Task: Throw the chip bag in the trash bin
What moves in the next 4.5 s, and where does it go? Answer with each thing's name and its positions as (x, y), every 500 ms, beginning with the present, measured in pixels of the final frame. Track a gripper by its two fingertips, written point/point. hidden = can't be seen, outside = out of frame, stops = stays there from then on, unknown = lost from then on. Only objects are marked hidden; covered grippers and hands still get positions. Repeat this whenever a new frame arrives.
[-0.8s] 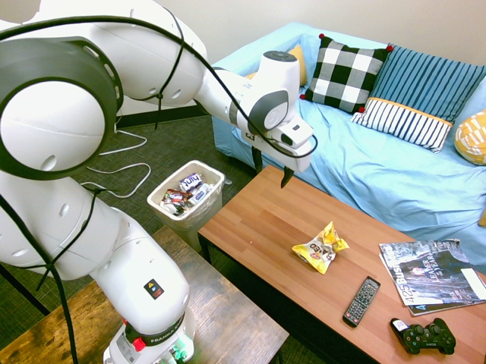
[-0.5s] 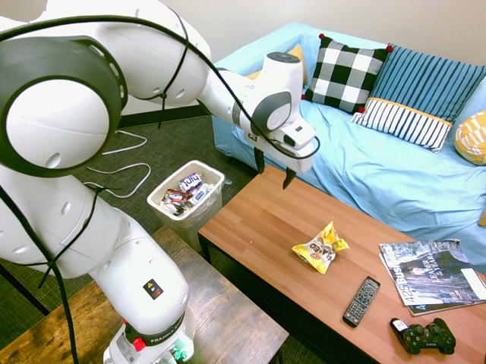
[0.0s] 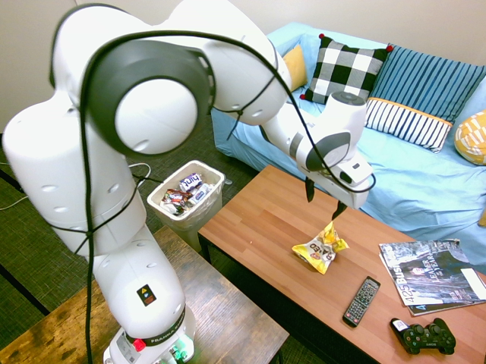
yellow chip bag: (321, 248) (321, 248) (321, 248) (322, 249) (324, 251) (309, 230) (282, 195) (246, 171) (206, 164) (192, 171)
gripper: (334, 216)/(313, 200) (332, 246)/(314, 229) (332, 255)/(315, 238) (332, 256)/(315, 239) (327, 252)/(319, 243) (326, 246)/(324, 243) (303, 203)/(303, 203) (237, 164)/(237, 164) (195, 161)/(195, 161) (175, 170)/(175, 170)

